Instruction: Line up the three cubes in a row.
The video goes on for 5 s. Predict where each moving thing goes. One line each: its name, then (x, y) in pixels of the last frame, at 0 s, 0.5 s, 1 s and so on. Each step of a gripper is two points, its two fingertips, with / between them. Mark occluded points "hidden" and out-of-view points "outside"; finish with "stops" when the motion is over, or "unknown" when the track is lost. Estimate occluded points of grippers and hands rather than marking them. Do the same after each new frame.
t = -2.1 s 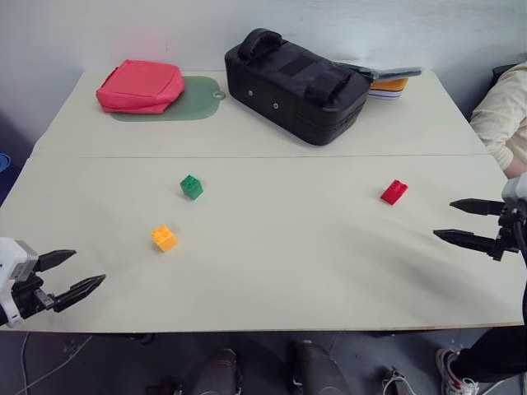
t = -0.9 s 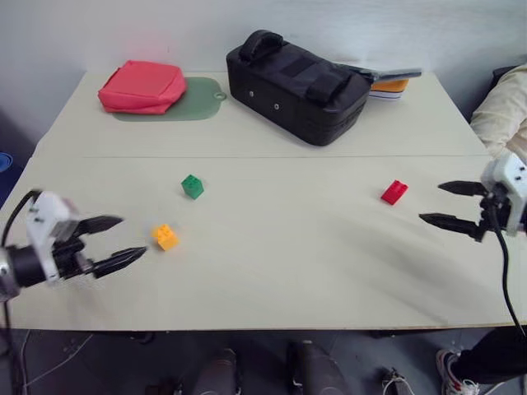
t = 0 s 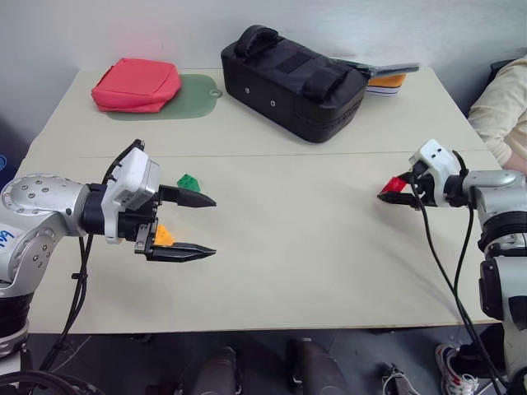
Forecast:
red cube: (393, 188) (387, 196) (351, 259) (349, 269) (348, 269) (348, 269) (348, 269) (349, 271) stops
green cube: (189, 185) (189, 185) (194, 184) (194, 184) (194, 184) (194, 184) (194, 184) (194, 184) (197, 183) (198, 182) (199, 179)
left gripper: (217, 204)/(217, 251) (218, 204)/(217, 250) (233, 228)/(224, 277) (233, 228)/(224, 277) (193, 240)/(195, 281) (142, 255)/(159, 285) (108, 255)/(136, 277) (139, 196)/(166, 219) (172, 171)/(195, 187) (193, 174)/(210, 189) (196, 172)/(211, 187)
right gripper: (392, 179)/(377, 196) (387, 185)/(377, 198) (342, 248)/(344, 269) (339, 259)/(343, 279) (359, 240)/(361, 265) (384, 214)/(383, 248) (400, 193)/(397, 235) (380, 192)/(379, 235) (356, 195)/(356, 240) (342, 197)/(342, 245) (346, 199)/(346, 246)

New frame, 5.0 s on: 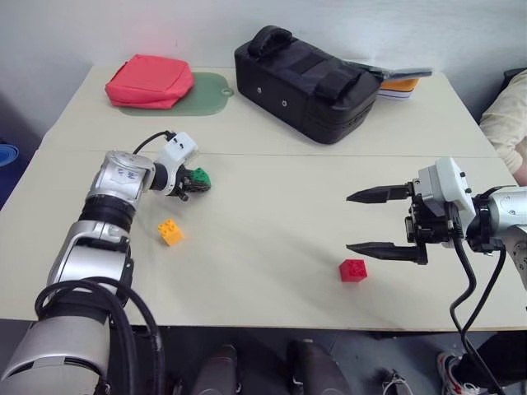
green cube: (199, 179) (251, 237) (271, 264) (282, 265) stops
yellow cube: (170, 232) (173, 231) hidden (175, 230) (175, 230) (174, 230) (170, 232) (172, 231) (182, 234) (196, 236) (223, 257)
left gripper: (196, 172)/(211, 187) (254, 227)/(258, 250) (273, 255)/(278, 277) (284, 257)/(288, 277) (286, 253)/(288, 281) (251, 239)/(256, 276) (161, 214)/(177, 245) (128, 229)/(148, 259) (166, 224)/(180, 250) (199, 229)/(205, 250) (235, 250)/(234, 269)
right gripper: (346, 199)/(346, 246) (363, 245)/(365, 291) (371, 258)/(373, 305) (371, 255)/(372, 302) (371, 250)/(370, 297) (369, 239)/(369, 286) (365, 219)/(367, 265) (346, 207)/(352, 253) (342, 211)/(347, 257) (340, 214)/(344, 260) (338, 218)/(340, 265)

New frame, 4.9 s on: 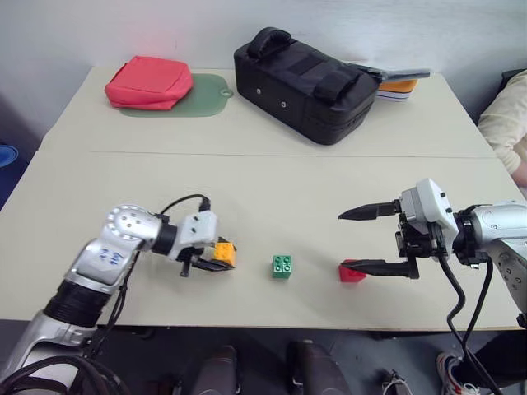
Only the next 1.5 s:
left gripper: (236, 249)/(235, 267) (233, 256)/(231, 275) (230, 254)/(228, 277) (220, 249)/(216, 286)

